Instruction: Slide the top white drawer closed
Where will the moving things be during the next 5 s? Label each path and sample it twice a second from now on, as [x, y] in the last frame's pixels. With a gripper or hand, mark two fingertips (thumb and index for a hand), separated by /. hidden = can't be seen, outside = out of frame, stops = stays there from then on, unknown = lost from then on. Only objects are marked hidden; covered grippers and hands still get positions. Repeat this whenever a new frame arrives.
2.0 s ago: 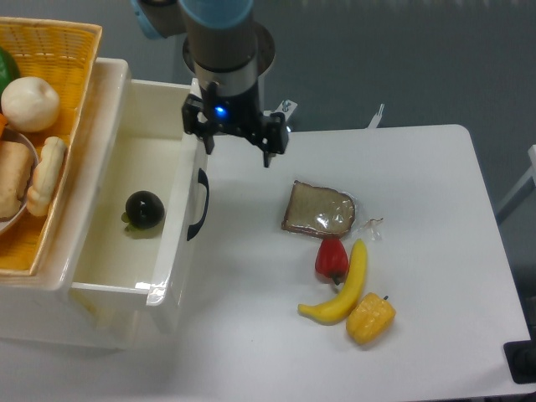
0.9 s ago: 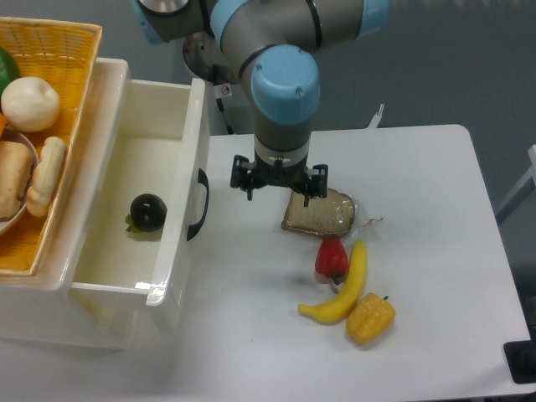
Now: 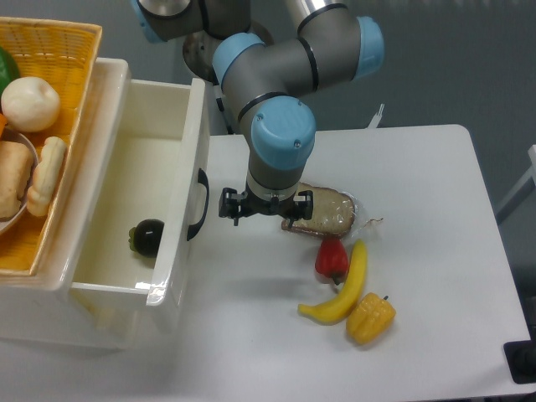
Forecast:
top white drawer: [141, 193] [139, 193] [122, 191] [100, 189] [90, 189] [82, 188] stops
dark mangosteen: [149, 238] [149, 230] [136, 223] [107, 224] hidden hidden hidden hidden hidden hidden hidden
gripper: [287, 222]/[238, 221] [274, 229]/[225, 226] [259, 231]/[210, 225] [233, 232]/[184, 223] [221, 232]/[172, 222] [212, 233]/[163, 221] [263, 231]/[213, 219] [355, 206]/[305, 192] [416, 184]/[366, 174] [421, 184]/[370, 174] [433, 179]/[382, 172]

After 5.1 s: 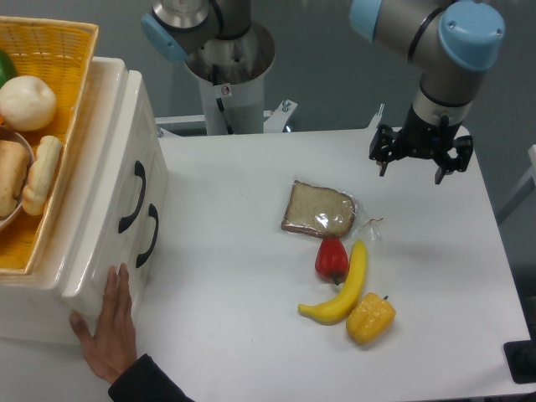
top white drawer: [80, 188] [75, 186] [93, 188] [127, 191] [127, 191] [127, 191] [126, 191] [107, 189] [84, 187] [74, 186] [72, 186]
dark mangosteen: hidden hidden hidden [144, 226] hidden [111, 208] [159, 238] [171, 254] [169, 265] [157, 284] [269, 297]
human hand: [74, 315]/[112, 268] [94, 270]/[127, 238] [128, 210]/[149, 187] [129, 207]/[131, 157] [105, 208]/[107, 174] [95, 222]/[100, 176] [141, 227]/[157, 197] [153, 240]/[164, 217] [150, 258]/[153, 234] [137, 279]/[141, 245] [252, 296]/[262, 262]
gripper: [435, 178]/[384, 171] [435, 179]/[384, 172] [437, 179]/[386, 172] [438, 178]/[388, 171] [438, 177]/[388, 170] [442, 174]/[392, 168] stops

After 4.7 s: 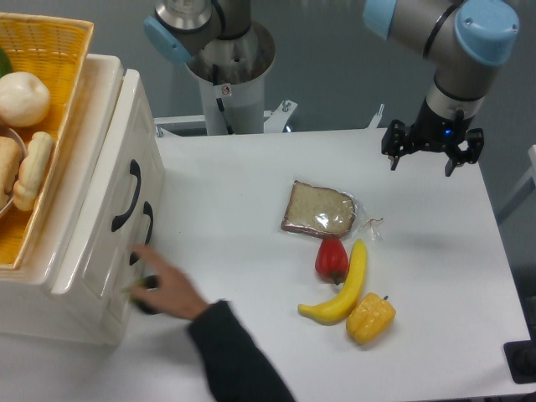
dark mangosteen: [148, 295] [366, 299] [353, 272] [315, 263] [309, 263] stops
yellow banana: [343, 291] [343, 291] [312, 268] [286, 250] [281, 246] stops
red bell pepper: [332, 260] [332, 260] [302, 244] [279, 227] [275, 224] stops
yellow bell pepper: [370, 318] [369, 318] [324, 306] [304, 304] [330, 302] [359, 301] stops
bagged bread slice: [320, 210] [320, 210] [319, 208] [314, 199] stops
human hand: [127, 291]/[136, 249] [352, 300]/[363, 273] [346, 262]/[362, 257] [300, 260]/[336, 246] [280, 286]/[316, 262] [268, 308]/[299, 279] outside outside outside outside outside

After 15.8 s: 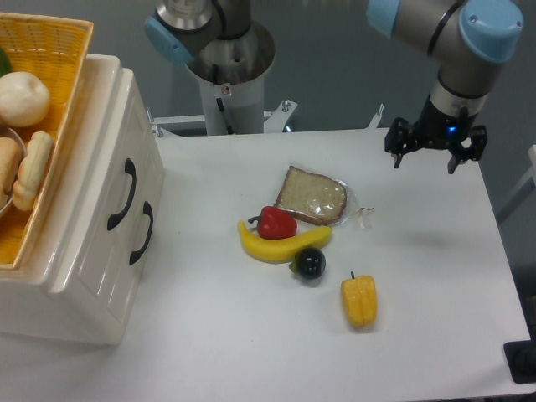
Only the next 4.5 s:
gripper: [447, 169]/[397, 164] [449, 167]/[399, 163] [449, 168]/[399, 163] [448, 169]/[399, 164] [448, 169]/[398, 164] [422, 190]/[372, 181] [396, 210]/[345, 201] [379, 215]/[328, 203] [380, 215]/[329, 203] [353, 214]/[302, 202]

